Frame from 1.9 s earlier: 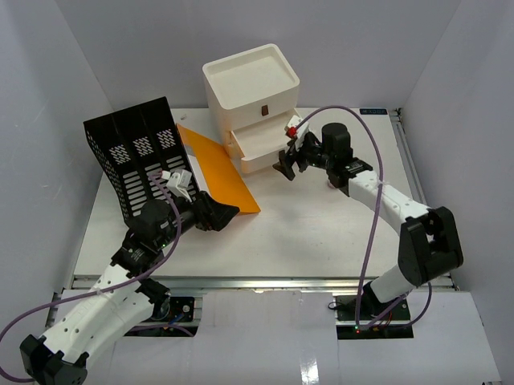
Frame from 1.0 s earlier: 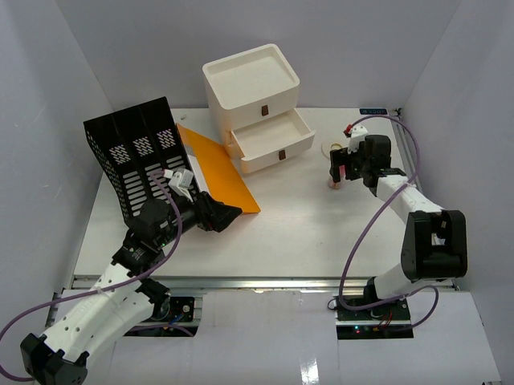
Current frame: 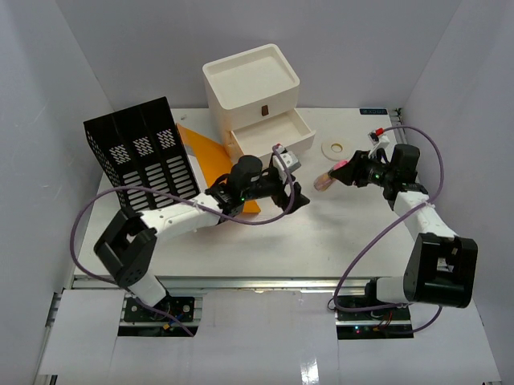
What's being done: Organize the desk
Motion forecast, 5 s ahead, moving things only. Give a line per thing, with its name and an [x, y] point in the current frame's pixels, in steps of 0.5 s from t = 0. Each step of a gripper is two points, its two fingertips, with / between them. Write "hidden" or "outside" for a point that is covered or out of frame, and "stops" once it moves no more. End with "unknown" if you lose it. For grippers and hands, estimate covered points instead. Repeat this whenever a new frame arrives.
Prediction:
white middle drawer: [270, 139] [270, 139] [270, 139] [270, 139] [270, 140] [270, 139] [269, 137] [261, 125] [255, 115] stops
robot's left gripper: [295, 178]/[308, 199] [322, 172]/[333, 195] [322, 182]/[328, 196] [288, 161]/[295, 173] [277, 125]/[285, 137] [273, 118]/[288, 138] [295, 161]/[298, 166] [278, 163]/[285, 172] [262, 125]/[279, 140] [260, 137]/[280, 150] [222, 155]/[245, 168]
robot's right gripper: [331, 173]/[339, 172] [324, 182]/[328, 180] [322, 183]/[328, 178] [343, 185]/[355, 174] [350, 186]/[363, 175] [351, 189]/[363, 177] [352, 189]/[364, 178] [353, 189]/[365, 178] [353, 189]/[366, 178] [346, 189]/[360, 177] [281, 160]/[299, 150]

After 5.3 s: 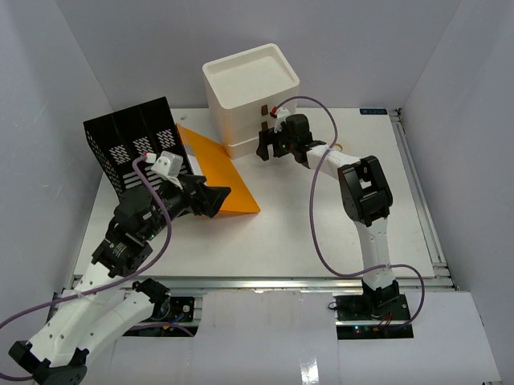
white tape roll: [337, 149] [337, 149] [337, 149] [337, 149] [337, 149] [337, 149] [340, 148] [323, 146] [300, 145] [281, 148] [279, 152]
white bottom drawer: [255, 130] [254, 129] [259, 136] [271, 154] stops
robot's left gripper: [206, 177]/[229, 187] [199, 189]/[221, 195] [200, 190]/[222, 196] [202, 198]/[223, 204] [199, 202]/[219, 208] [199, 205]/[220, 210] [200, 207]/[220, 212] [198, 208]/[218, 213] stops
robot's right gripper: [258, 152]/[276, 145] [263, 140]/[268, 139] [268, 149]/[269, 149] [279, 176]/[294, 169] [330, 140]/[352, 138] [337, 147]/[359, 149] [347, 148]/[353, 149] [345, 152]/[350, 153] [308, 143]/[313, 142] [280, 135]/[299, 126] [284, 171]/[288, 148]

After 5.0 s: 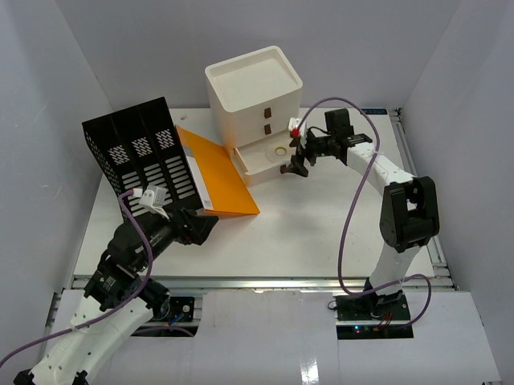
white bottom drawer: [271, 154] [271, 154] [266, 146] [258, 133] stops
orange folder: [217, 175] [217, 175] [217, 175] [217, 175] [217, 175] [217, 175] [217, 175] [217, 175] [217, 175] [214, 171] [206, 159]
robot's left gripper: [196, 210]/[217, 215] [194, 213]/[214, 218] [195, 213]/[216, 218] [195, 213]/[217, 216] [194, 212]/[216, 215] [194, 211]/[215, 214] [189, 209]/[211, 210] [193, 192]/[218, 186] [181, 185]/[206, 177] [188, 168]/[207, 161] [199, 175]/[210, 171]
robot's right gripper: [284, 171]/[288, 148] [293, 180]/[291, 175] [276, 177]/[270, 155] [270, 168]/[268, 146] [263, 168]/[260, 150] [262, 167]/[261, 145] [264, 170]/[267, 148] [292, 164]/[306, 141] [317, 190]/[333, 172] [325, 189]/[340, 173] [327, 188]/[342, 171]

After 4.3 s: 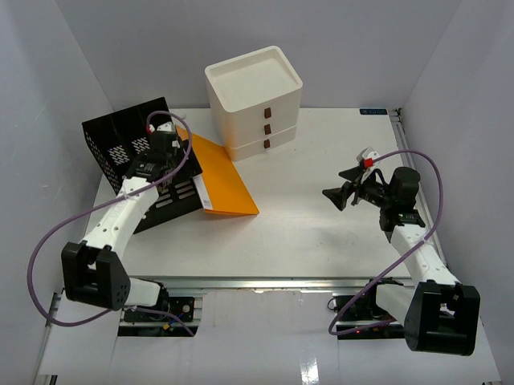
orange folder: [217, 175] [209, 163] [201, 151] [193, 139] [153, 110] [124, 90] [126, 92] [146, 103] [161, 128] [154, 129] [155, 120]
robot's left gripper: [180, 176]/[200, 168] [194, 169]/[210, 163] [204, 174]/[205, 173] [191, 152]/[195, 151] [147, 138]/[152, 138] [129, 124]/[134, 123] [131, 122]/[136, 122] [149, 131]/[153, 131] [162, 146]/[166, 146] [157, 149]/[160, 148] [157, 142]/[161, 140]

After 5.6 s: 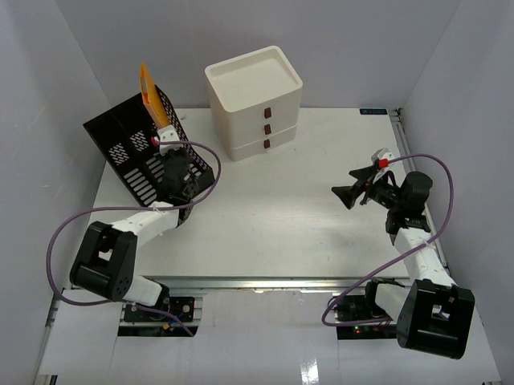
orange folder: [163, 119] [159, 119] [158, 123] [161, 132] [152, 144] [160, 131] [170, 117] [171, 110] [166, 96] [169, 105] [170, 110]
black file rack: [149, 151] [149, 150] [149, 150] [148, 151] [146, 153] [147, 153] [148, 150] [148, 149] [148, 149] [149, 140] [149, 140]
robot's left gripper: [167, 141]/[171, 139] [166, 139]/[170, 137] [167, 141]/[171, 139] [167, 150]/[170, 148] [156, 166]/[159, 164] [164, 146]/[168, 144] [173, 136]/[177, 135] [172, 129]/[176, 128] [169, 117]/[173, 116] [178, 125]/[181, 124] [178, 129]/[182, 128]
robot's right gripper: [332, 187]/[349, 172] [327, 191]/[343, 173] [273, 206]/[265, 179] [278, 230]/[269, 204] [282, 236]/[276, 209] [286, 233]/[282, 205] [290, 230]/[288, 203] stops

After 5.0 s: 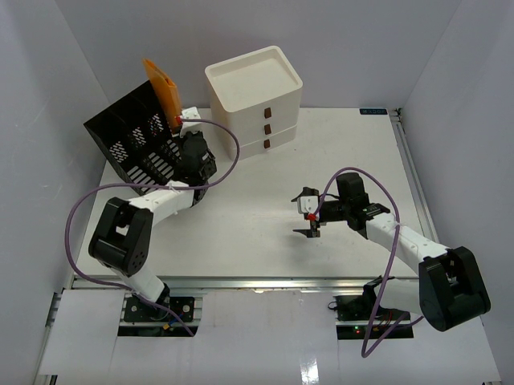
orange folder: [170, 111] [161, 131] [153, 140] [154, 130] [154, 123] [154, 115] [146, 104] [141, 97] [153, 103] [157, 116] [158, 116]
black file rack: [149, 140] [146, 152] [142, 158] [142, 158] [143, 156] [145, 154] [145, 154] [145, 154] [145, 154] [145, 154] [147, 150]
robot's left gripper: [178, 130]/[182, 129] [160, 156]/[164, 154] [162, 156]/[166, 155] [156, 148]/[161, 147] [158, 141]/[162, 140] [157, 136]/[161, 136] [150, 131]/[154, 131] [143, 124]/[147, 124] [153, 124]/[158, 124] [157, 136]/[161, 136] [160, 136]/[163, 135]

